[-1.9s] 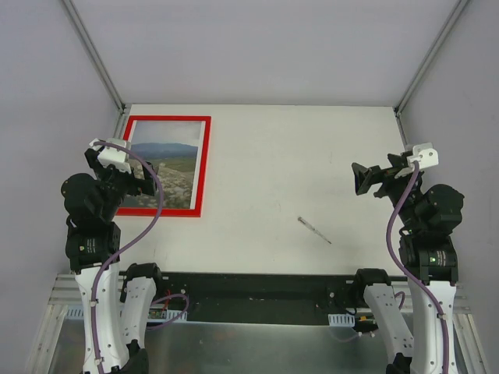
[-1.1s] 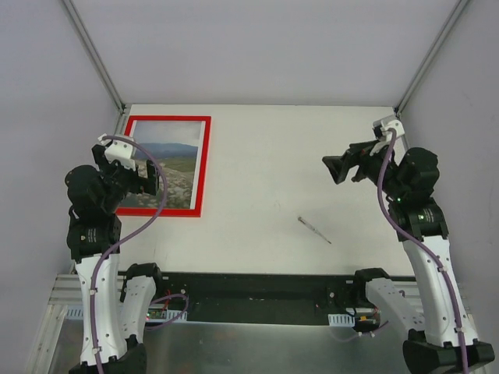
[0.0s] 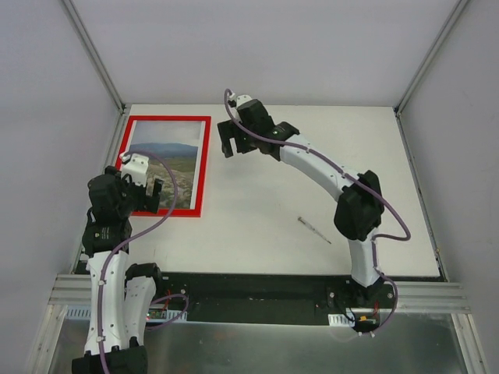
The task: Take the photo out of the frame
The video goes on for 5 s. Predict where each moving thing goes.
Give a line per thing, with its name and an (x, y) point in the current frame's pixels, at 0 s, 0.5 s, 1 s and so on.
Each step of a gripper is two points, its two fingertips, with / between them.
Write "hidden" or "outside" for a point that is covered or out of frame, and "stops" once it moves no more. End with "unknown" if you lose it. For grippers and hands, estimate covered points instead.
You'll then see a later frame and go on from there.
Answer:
red picture frame: (162, 164) (162, 164) (163, 164) (163, 164) (164, 164) (184, 167) (223, 164) (246, 163) (252, 164) stops
left gripper: (160, 180)/(142, 180) (159, 184)/(141, 183) (159, 186)/(141, 185) (158, 186)/(140, 185) (158, 186)/(140, 185) (160, 187)/(142, 185) (163, 184)/(146, 183) (202, 186)/(188, 177) (242, 201)/(230, 182) (266, 225)/(257, 195) (272, 230)/(268, 193)
right gripper: (227, 157)/(242, 153) (208, 173)/(220, 170) (202, 180)/(213, 177) (201, 183)/(210, 181) (200, 186)/(207, 185) (226, 179)/(232, 178) (267, 176)/(274, 176) (287, 181)/(293, 181) (293, 183)/(299, 184) stops

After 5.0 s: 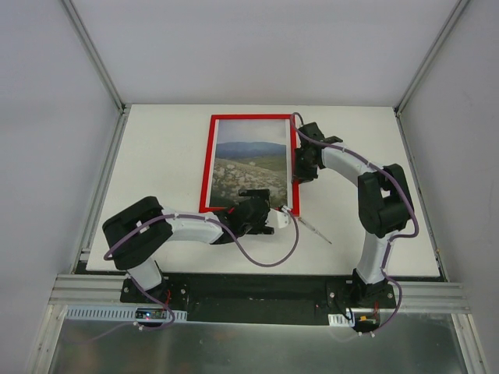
red picture frame: (251, 163) (250, 164) (249, 161) (249, 162) (249, 162) (248, 162) (247, 161) (246, 160) (244, 160) (242, 159) (241, 156)
left gripper: (273, 230)/(269, 192) (279, 232)/(274, 197) (273, 222)/(271, 199) (268, 218)/(265, 200) (267, 218)/(265, 200) (270, 218)/(268, 199) (272, 217)/(271, 199) (272, 214)/(272, 201) (270, 213)/(269, 205) (271, 206)/(269, 199) (275, 191)/(274, 184)
right gripper: (293, 182)/(299, 182) (295, 176)/(299, 178) (296, 165)/(302, 168) (287, 171)/(300, 174) (288, 172)/(298, 175) (288, 174)/(295, 176) (288, 172)/(294, 173) (290, 169)/(295, 171) (292, 165)/(295, 167) (297, 155)/(305, 157) (303, 152)/(316, 154)

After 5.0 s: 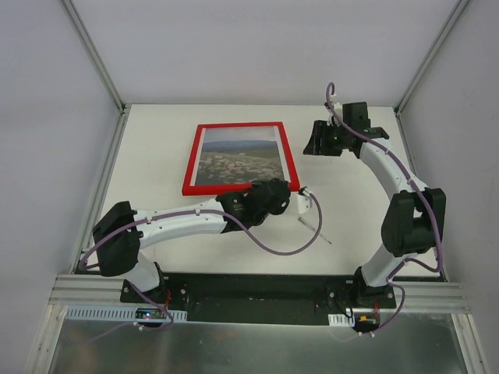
red picture frame: (241, 156) (229, 153) (222, 160) (220, 162) (219, 161) (219, 161) (224, 167) (221, 172) (227, 175) (236, 180) (241, 184)
left gripper: (276, 189)/(274, 182) (271, 167)/(269, 160) (262, 162)/(262, 154) (260, 159)/(260, 151) (260, 155)/(259, 146) (263, 154)/(257, 131) (272, 159)/(253, 99) (260, 143)/(231, 82) (254, 147)/(223, 87) (248, 152)/(219, 99) (240, 166)/(216, 130)
right gripper: (303, 153)/(316, 154) (308, 155)/(326, 163) (305, 158)/(320, 184) (289, 164)/(298, 184) (282, 166)/(289, 180) (279, 168)/(283, 173) (277, 166)/(281, 170) (271, 162)/(275, 164) (268, 159)/(272, 161) (273, 160)/(278, 163) (279, 164)/(284, 167)

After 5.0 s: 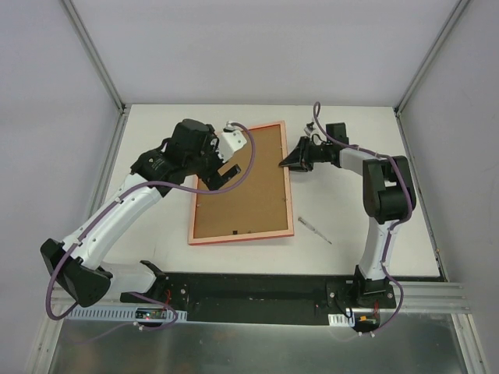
thin clear screwdriver: (314, 230) (314, 230) (314, 230) (314, 230) (314, 230) (314, 230) (314, 230) (316, 228) (314, 218) (307, 194) (300, 169)
left gripper: (239, 168)/(216, 132) (235, 172)/(212, 142) (232, 172)/(211, 145) (232, 172)/(210, 145) (226, 172)/(204, 148) (212, 173)/(190, 154) (198, 173)/(175, 160) (192, 173)/(169, 162) (199, 170)/(177, 161) (223, 169)/(206, 161) (248, 167)/(235, 161)
right gripper: (279, 164)/(285, 168) (281, 167)/(287, 170) (282, 168)/(290, 172) (287, 165)/(297, 170) (295, 172)/(306, 174) (298, 196)/(308, 200) (302, 220)/(311, 226) (307, 226)/(313, 229) (309, 218)/(312, 217) (303, 191)/(307, 192) (298, 164)/(301, 167)

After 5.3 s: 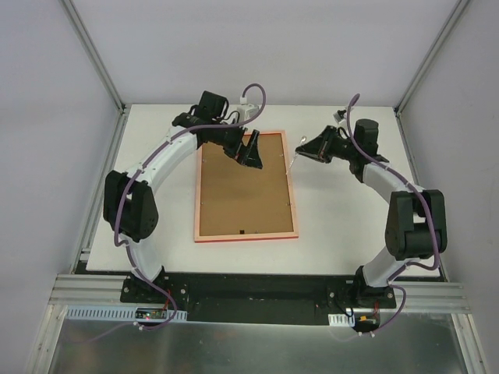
thin clear screwdriver: (296, 155) (290, 156) (284, 157) (280, 160) (279, 166) (278, 173) (283, 172) (293, 160) (291, 145) (282, 133) (268, 126)
left gripper: (261, 167)/(251, 161) (266, 172)/(258, 166) (268, 176)/(263, 172) (270, 181)/(267, 177) (269, 186)/(266, 182) (269, 191)/(266, 187) (259, 181)/(246, 178) (230, 165)/(211, 160) (213, 158)/(195, 153) (208, 154)/(192, 151) (206, 154)/(195, 153)
right gripper: (296, 149)/(298, 153) (289, 150)/(291, 154) (282, 151)/(284, 156) (275, 155)/(278, 159) (272, 164)/(276, 168) (270, 173)/(273, 176) (275, 171)/(278, 174) (284, 161)/(287, 164) (281, 148)/(285, 151) (272, 136)/(276, 139) (260, 129)/(265, 133)

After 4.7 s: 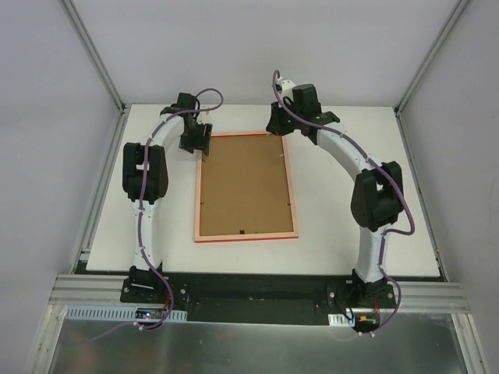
red picture frame: (244, 185) (245, 186) (250, 190) stops
thin clear screwdriver: (276, 127) (263, 126) (251, 130) (244, 132) (244, 133) (244, 134) (247, 135) (249, 135) stops
left gripper: (207, 155)/(193, 153) (205, 154)/(197, 153) (208, 157)/(203, 157) (210, 158)/(204, 158) stops
right gripper: (267, 129)/(271, 133) (256, 129)/(260, 132) (245, 133)/(250, 136) (239, 135)/(244, 139) (239, 137)/(244, 139) (239, 139)/(244, 141) stops

